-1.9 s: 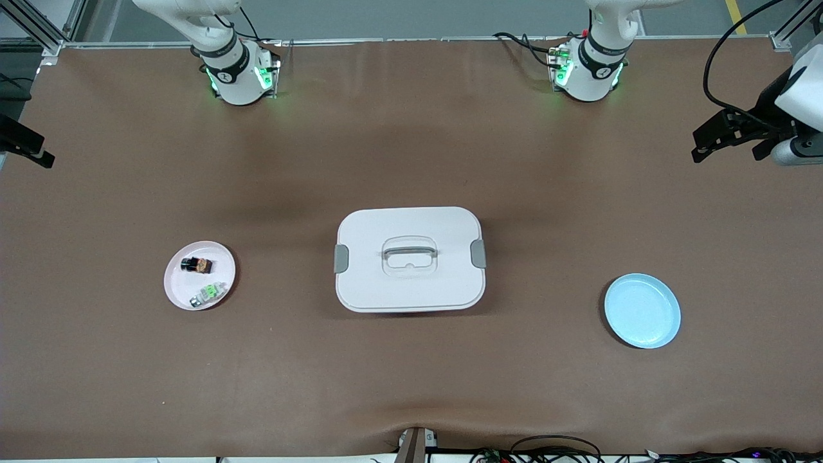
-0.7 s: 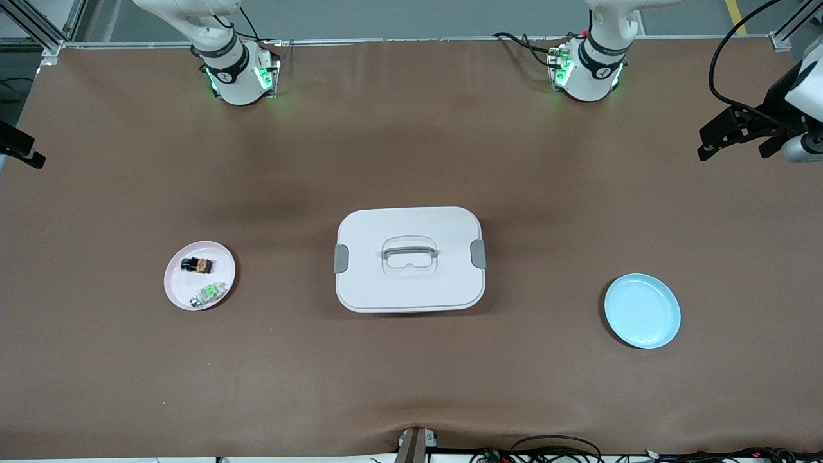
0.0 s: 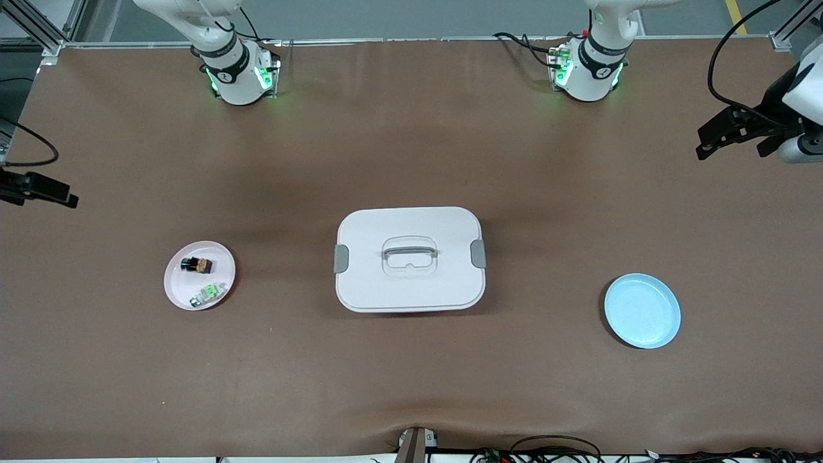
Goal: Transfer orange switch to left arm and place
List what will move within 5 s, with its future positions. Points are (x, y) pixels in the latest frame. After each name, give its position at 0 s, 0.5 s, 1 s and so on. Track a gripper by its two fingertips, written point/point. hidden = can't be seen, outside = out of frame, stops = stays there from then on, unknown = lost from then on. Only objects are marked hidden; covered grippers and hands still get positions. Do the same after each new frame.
black and orange switch: (195, 265) (195, 265) (195, 265) (195, 265) (195, 265) (195, 265) (195, 265) (195, 265) (195, 265) (214, 259) (243, 249)
robot's left gripper: (701, 156)/(757, 153) (699, 158)/(755, 155) (701, 162)/(756, 159) (699, 173)/(752, 170) (700, 174)/(753, 167) (711, 174)/(764, 166) (719, 173)/(773, 166) stops
robot's right gripper: (25, 200)/(74, 202) (44, 223)/(90, 225) (87, 243)/(125, 249) (133, 252)/(166, 258) (168, 267)/(200, 271) (173, 266)/(204, 269) (175, 264)/(207, 267) (179, 264)/(210, 268) (184, 265)/(209, 268) (186, 260)/(208, 265) (226, 238)/(245, 253)

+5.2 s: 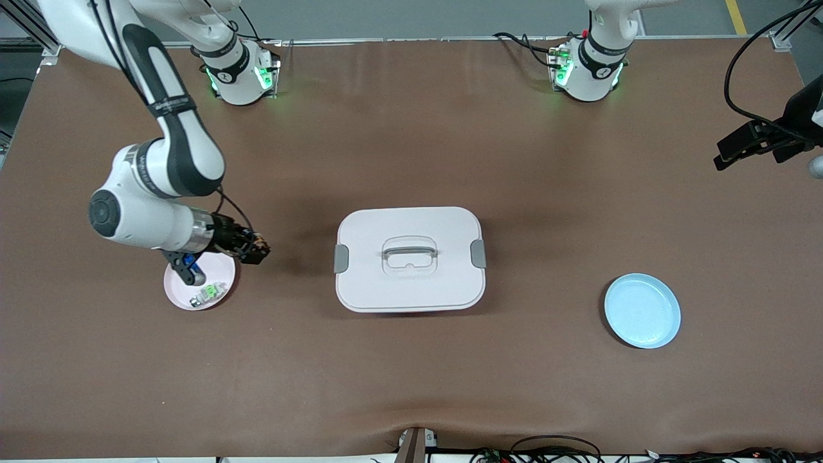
black and orange switch: (255, 246) (325, 237) (383, 234) (434, 235) (458, 235) (462, 235) (465, 235) stops
robot's left gripper: (718, 166)/(773, 159) (718, 165)/(773, 158) (717, 165)/(772, 158) (700, 167)/(754, 162) (635, 175)/(688, 178) (565, 189)/(609, 196) (514, 204)/(552, 217) (470, 222)/(507, 240) (462, 228)/(491, 244) (452, 228)/(479, 242) (454, 231)/(467, 239)
robot's right gripper: (250, 234)/(266, 252) (322, 223)/(335, 248) (384, 217)/(392, 246) (435, 217)/(440, 249) (462, 217)/(463, 251) (470, 219)/(467, 254) (472, 220)/(468, 255) (473, 222)/(469, 257) (475, 227)/(471, 262) (479, 223)/(475, 259) (481, 222)/(477, 257)

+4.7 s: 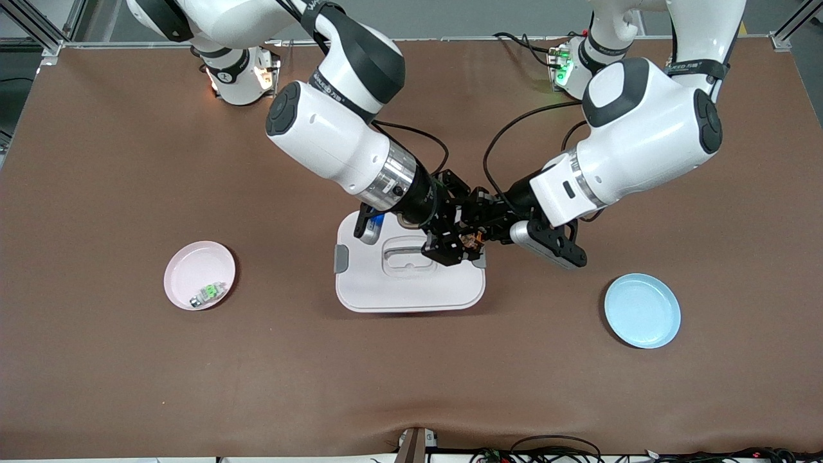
black and orange switch: (469, 239) (477, 242) (532, 259) (588, 277) (628, 280) (651, 282) (657, 297) (653, 307) (646, 313) stops
robot's left gripper: (454, 231)/(471, 240) (454, 231)/(468, 239) (480, 248)/(494, 255) (553, 269)/(567, 274) (623, 271)/(637, 277) (646, 272)/(657, 282) (655, 291)/(663, 303) (652, 303)/(656, 315) (645, 310)/(649, 322) (649, 305)/(659, 334) (661, 300)/(682, 336)
robot's right gripper: (481, 222)/(477, 258) (482, 220)/(477, 258) (476, 212)/(476, 258) (420, 206)/(450, 234) (300, 206)/(346, 214) (203, 234)/(255, 226) (103, 250)/(158, 239) (37, 247)/(93, 243) (21, 247)/(77, 245) (25, 248)/(82, 246) (8, 244)/(65, 246)

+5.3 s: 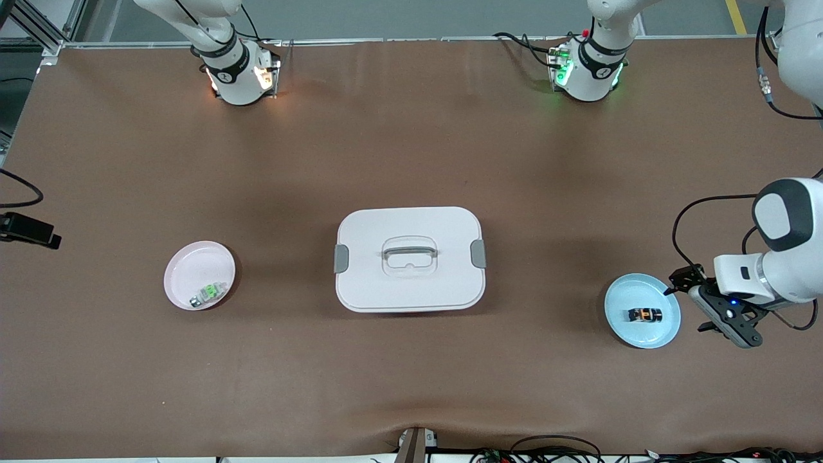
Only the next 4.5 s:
robot's left gripper: (668, 294)/(700, 327) (668, 279)/(711, 293) (677, 245)/(723, 244) (706, 225)/(761, 220) (698, 195)/(755, 190) (696, 152)/(751, 148) (672, 143)/(725, 143) (675, 151)/(729, 151) (685, 160)/(740, 159) (684, 162)/(740, 161)
robot's right gripper: outside/(56, 243) outside/(52, 211) (5, 197)/(59, 200) outside/(45, 204) outside/(41, 196) (8, 181)/(64, 184) stops

